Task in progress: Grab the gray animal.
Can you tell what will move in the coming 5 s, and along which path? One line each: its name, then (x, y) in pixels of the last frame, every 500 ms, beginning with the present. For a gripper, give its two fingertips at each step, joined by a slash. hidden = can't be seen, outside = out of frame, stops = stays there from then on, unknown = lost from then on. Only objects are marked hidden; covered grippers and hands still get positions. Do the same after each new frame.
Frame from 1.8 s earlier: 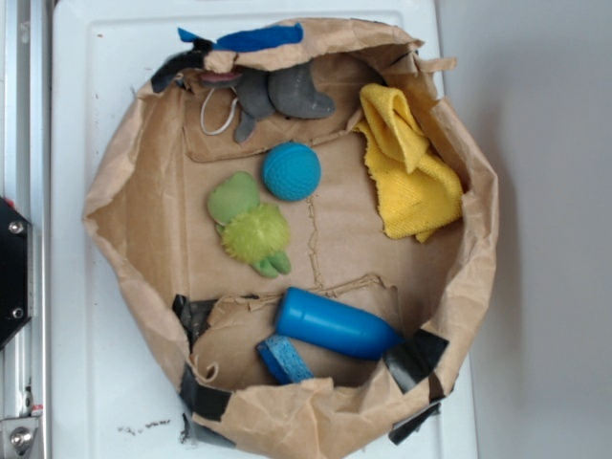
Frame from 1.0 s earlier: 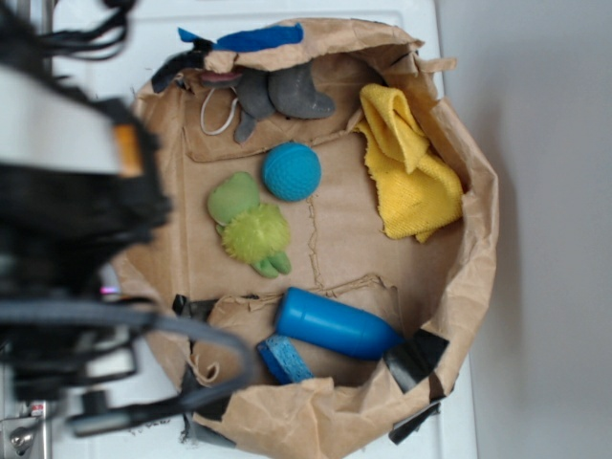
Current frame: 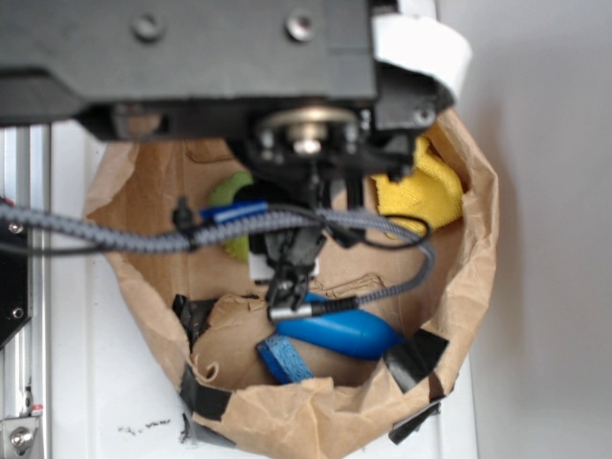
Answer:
brown paper bag: (295, 237) (295, 237) (295, 237) (295, 237) (296, 237) (298, 235) (300, 233) (304, 231) stops
robot's right gripper: (289, 151)/(293, 272) (290, 150)/(294, 270) (318, 182)/(317, 279) (316, 174)/(312, 265) (294, 136)/(292, 229) (288, 104)/(290, 196) (282, 92)/(292, 181) (278, 83)/(292, 171) (263, 82)/(282, 172) (258, 70)/(296, 153) (265, 70)/(304, 151)

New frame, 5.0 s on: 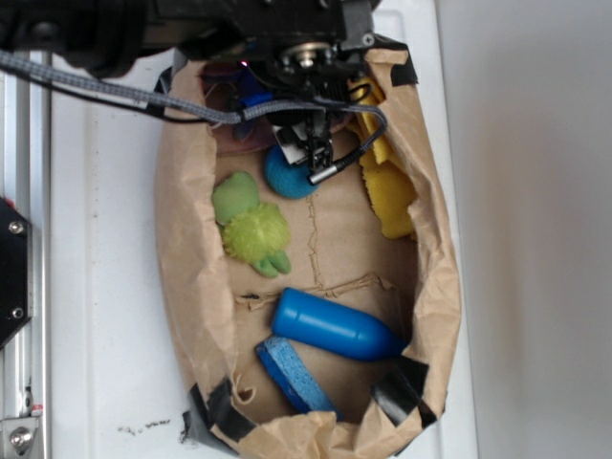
blue dimpled ball: (292, 171) (292, 171) (292, 171) (292, 171) (292, 171) (292, 171) (294, 172) (298, 173) (302, 172) (310, 175) (322, 181)
robot's right gripper: (265, 70)/(304, 151) (275, 78)/(303, 163) (276, 83)/(297, 170) (266, 75)/(296, 160) (258, 57)/(300, 141) (273, 52)/(321, 129) (288, 67)/(329, 143) (298, 75)/(334, 149) (309, 90)/(335, 149) (308, 96)/(331, 149) (302, 126)/(313, 170)

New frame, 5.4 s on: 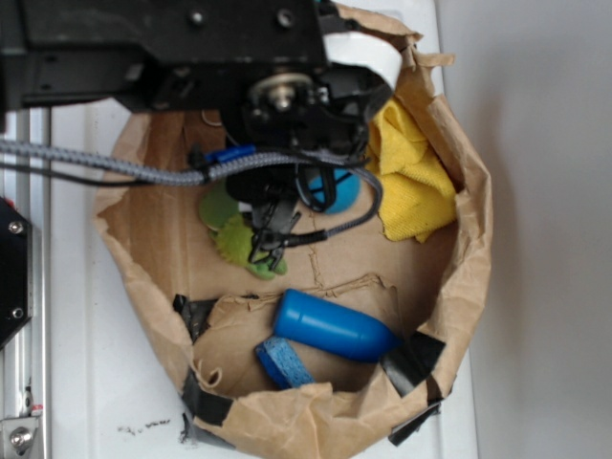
blue dimpled ball: (331, 186) (356, 197) (373, 208) (376, 216) stops
robot's right gripper: (286, 181)/(286, 209) (315, 230)/(312, 262) (287, 155)/(286, 234) (284, 112)/(290, 204) (292, 99)/(300, 186) (300, 111)/(309, 200) (308, 153)/(310, 244) (306, 142)/(309, 232) (301, 95)/(306, 184) (298, 76)/(300, 166) (303, 65)/(308, 154)

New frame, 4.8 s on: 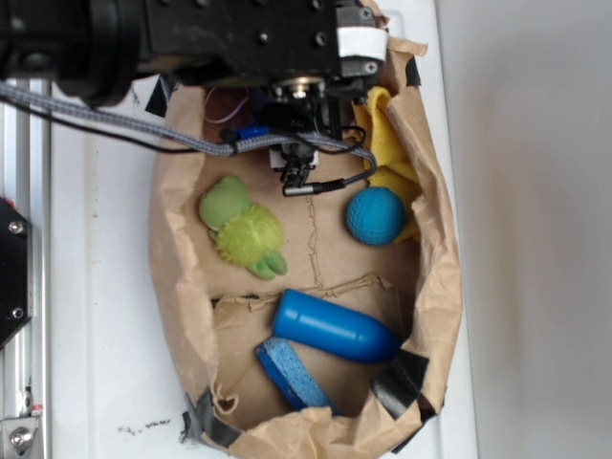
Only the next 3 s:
gray plush animal: (274, 94) (279, 94) (287, 95) (290, 100) (291, 101) hidden hidden
brown paper bag: (305, 228) (304, 227) (301, 227) (299, 229) (297, 229) (296, 232) (295, 235)
robot's right gripper: (299, 64)/(304, 154) (314, 74)/(319, 161) (324, 96)/(326, 178) (331, 108)/(333, 176) (328, 111)/(331, 176) (296, 129)/(294, 200) (286, 177)/(278, 257)

